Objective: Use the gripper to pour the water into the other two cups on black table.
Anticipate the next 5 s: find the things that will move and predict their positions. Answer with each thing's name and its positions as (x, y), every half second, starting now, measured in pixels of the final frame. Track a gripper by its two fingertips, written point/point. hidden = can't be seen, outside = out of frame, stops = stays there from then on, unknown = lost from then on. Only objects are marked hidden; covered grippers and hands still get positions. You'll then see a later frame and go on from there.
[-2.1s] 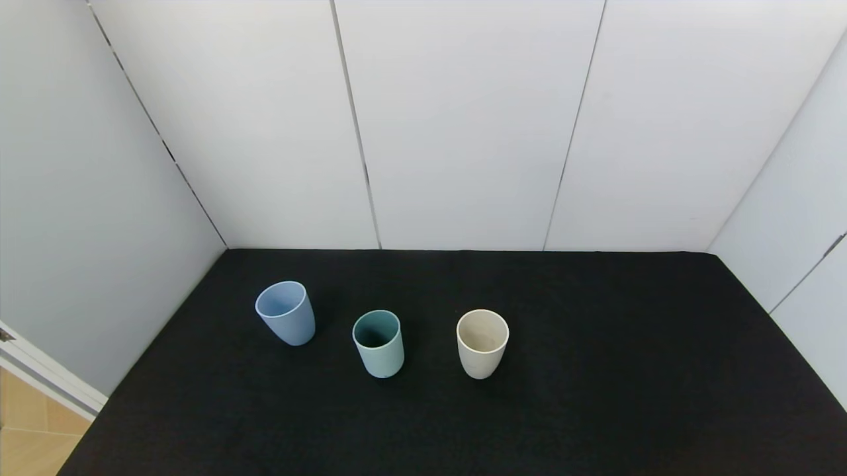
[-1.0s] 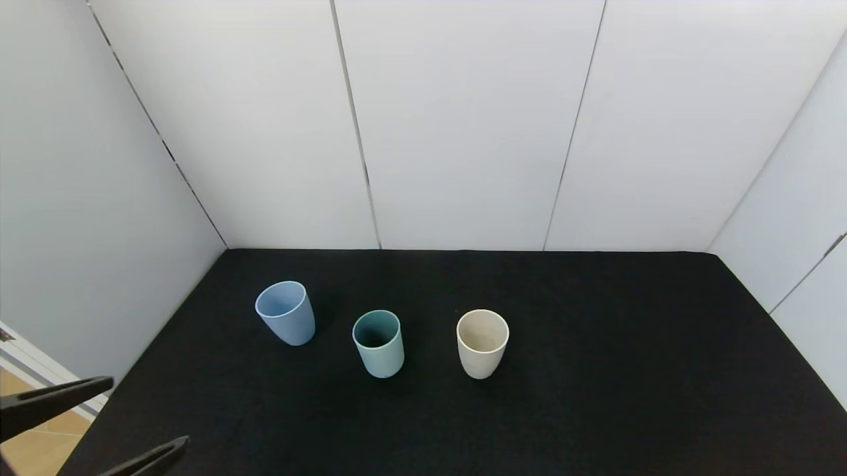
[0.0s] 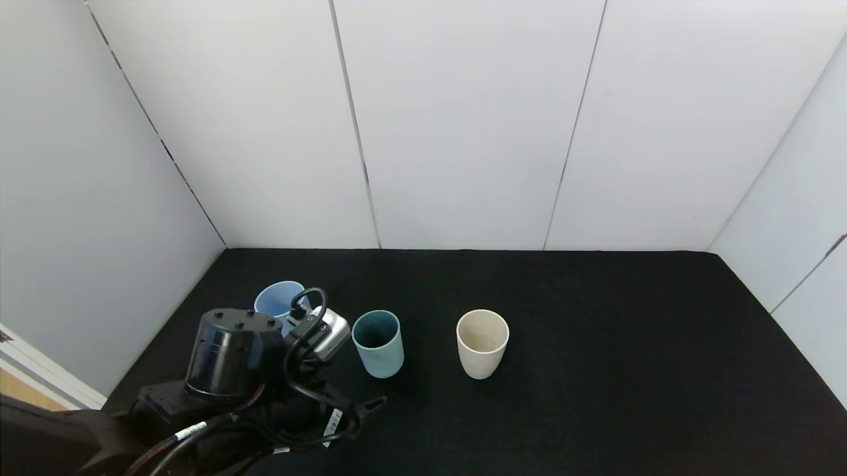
teal cup: (379, 344) (379, 344) (379, 344) (376, 342) (373, 339) (367, 335) (317, 309) (267, 282) (216, 259) (167, 260) (166, 272)
robot's left gripper: (323, 363)/(375, 400) (339, 352)/(391, 380) (349, 340)/(400, 364) (356, 330)/(406, 352) (358, 330)/(397, 346) (355, 327)/(389, 340) (344, 315)/(379, 327) (291, 279)/(330, 292) (197, 243)/(244, 261) (142, 247)/(189, 271) (145, 259)/(186, 287)

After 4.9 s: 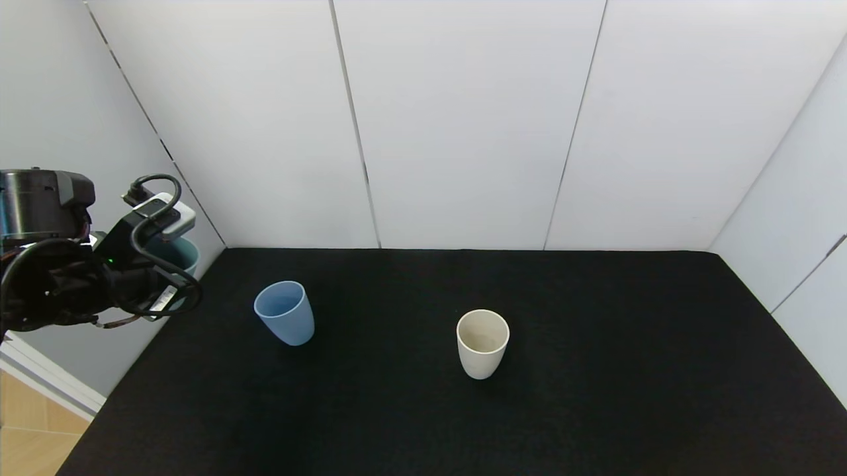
teal cup: (164, 270) (172, 277) (183, 278) (202, 275) (212, 274) (218, 273) (223, 271) (228, 270) (234, 270) stops
robot's left gripper: (141, 256)/(185, 282) (152, 263)/(188, 294) (164, 262)/(195, 297) (188, 262)/(212, 298) (193, 260)/(214, 297) (198, 256)/(216, 295) (198, 250)/(213, 290) (204, 243)/(216, 282) (208, 242)/(217, 282) stops

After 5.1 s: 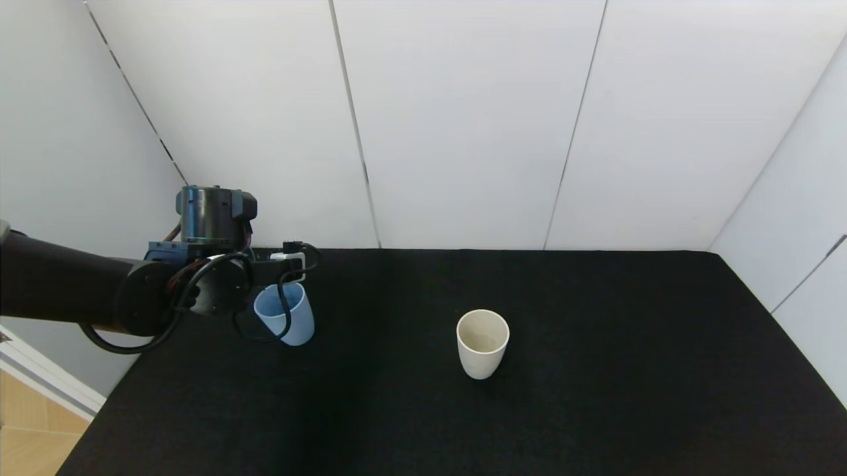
teal cup: (240, 271) (242, 272) (241, 272) (237, 275) (251, 273) (266, 272) (314, 269) (364, 284) (398, 296) (412, 294) (417, 290)
robot's left gripper: (212, 243)/(215, 283) (212, 244)/(214, 285) (213, 243)/(216, 284) (207, 249)/(223, 288) (200, 251)/(230, 284) (220, 254)/(258, 281) (282, 245)/(319, 273) (340, 258)/(374, 284) (378, 275)/(409, 302) (384, 272)/(408, 305) (396, 254)/(413, 291)

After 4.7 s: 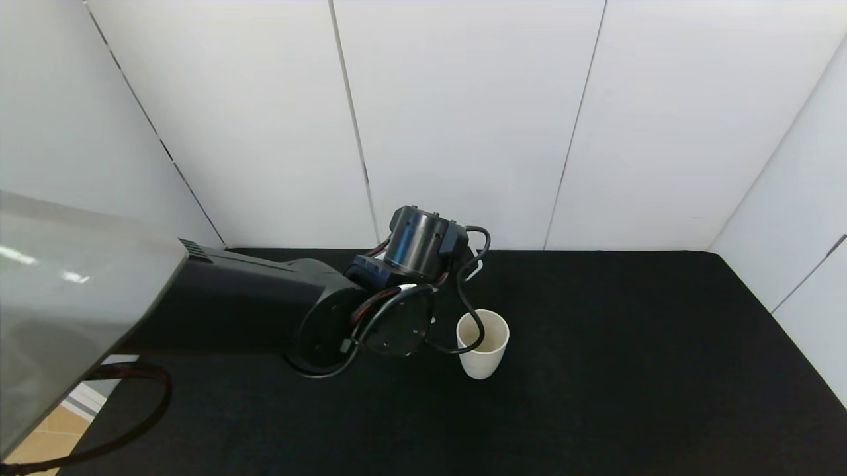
teal cup: (417, 292) (418, 288) (420, 284) (429, 280) (437, 272) (448, 268) (451, 271) (447, 274) (453, 276) (437, 290) (412, 297)
robot's left gripper: (387, 263)/(409, 298) (402, 251)/(417, 290) (416, 256)/(424, 297) (436, 257)/(435, 298) (450, 253)/(439, 293) (467, 250)/(446, 286) (471, 261)/(444, 294) (469, 265)/(440, 298) (473, 262)/(447, 298) (457, 273)/(444, 314) (364, 276)/(379, 319)

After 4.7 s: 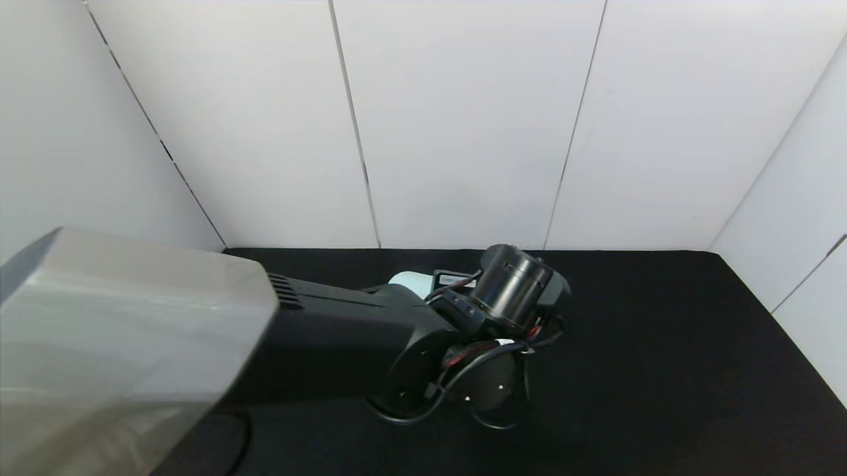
teal cup: (429, 296) (403, 297) (377, 297) (360, 295) (371, 312) (371, 324) stops
robot's left gripper: (434, 275)/(428, 318) (341, 280)/(367, 318) (350, 284)/(392, 295) (339, 287)/(379, 291) (349, 305)/(385, 310) (352, 318)/(386, 323) (348, 319)/(390, 325) (340, 310)/(390, 317) (310, 312)/(369, 319) (254, 324)/(325, 334) (203, 353)/(284, 364)

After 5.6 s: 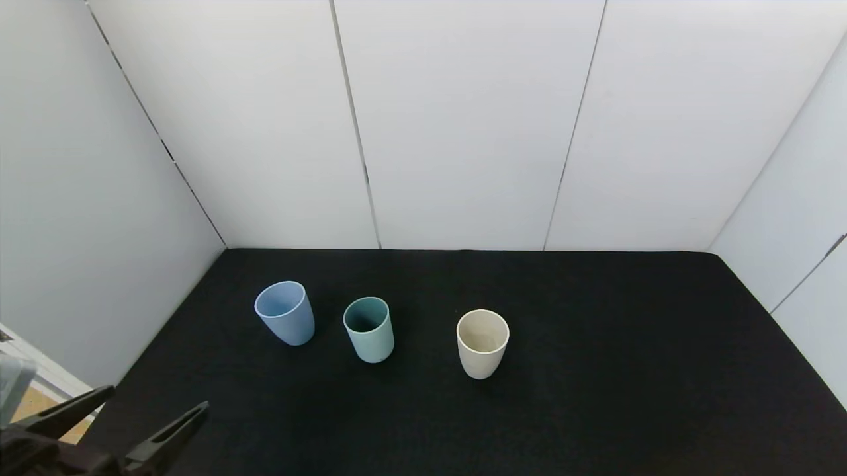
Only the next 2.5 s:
robot's left gripper: (107, 394)/(199, 406) (30, 446)/(127, 464) outside outside stops

